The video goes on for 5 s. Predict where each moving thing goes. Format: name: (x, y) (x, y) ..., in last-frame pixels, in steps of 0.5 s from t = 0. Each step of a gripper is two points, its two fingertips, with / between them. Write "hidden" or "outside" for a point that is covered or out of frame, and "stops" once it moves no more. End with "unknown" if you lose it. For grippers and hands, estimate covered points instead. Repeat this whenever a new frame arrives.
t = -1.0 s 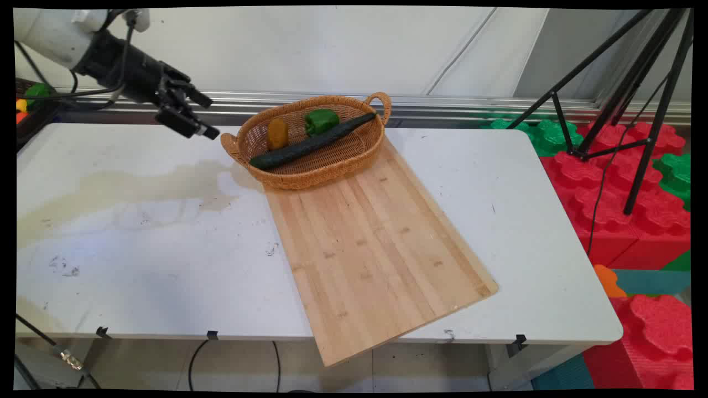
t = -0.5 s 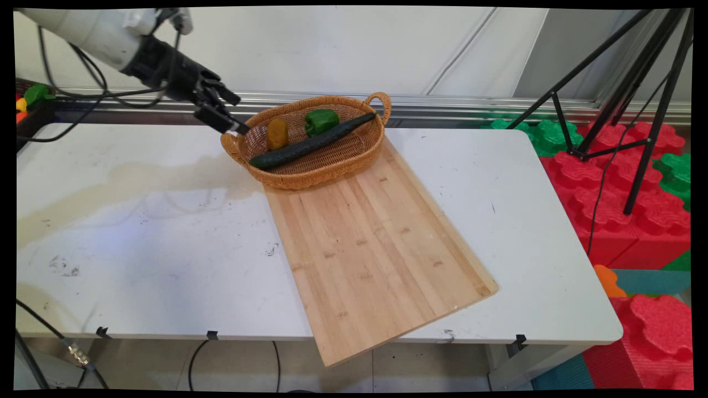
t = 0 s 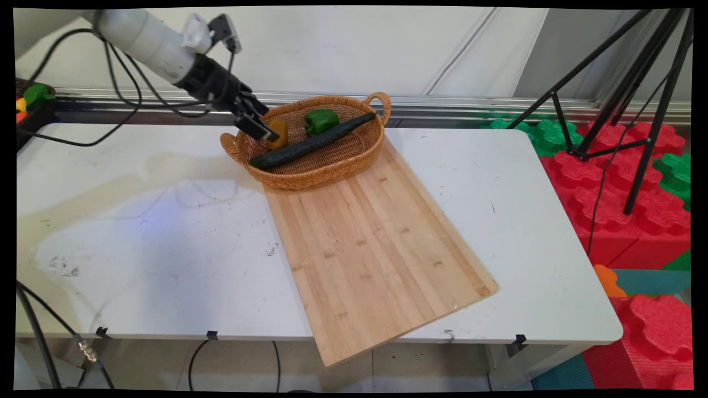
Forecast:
dark green cucumber: (311, 144) (311, 144) (311, 144) (311, 144) (311, 144) (309, 139) (307, 121) (307, 93) (303, 86) (303, 113) (314, 156)
black robot gripper: (275, 138)/(267, 112) (293, 150)/(284, 126) (306, 158)/(298, 135) (313, 158)/(303, 136) (310, 153)/(304, 140) (309, 147)/(302, 135) (308, 130)/(302, 117) (310, 104)/(305, 92) (306, 100)/(302, 89) (304, 128)/(301, 115) (315, 170)/(311, 156)

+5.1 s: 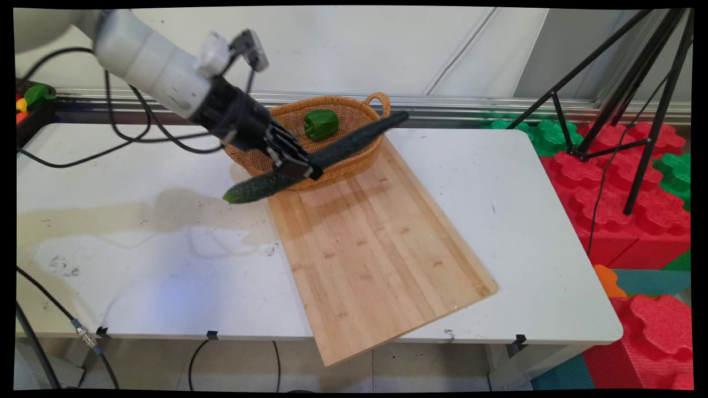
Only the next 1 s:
dark green cucumber: (315, 161) (328, 185) (340, 206)
black robot gripper: (316, 176)/(312, 161) (330, 198)/(324, 184) (342, 217)/(335, 203)

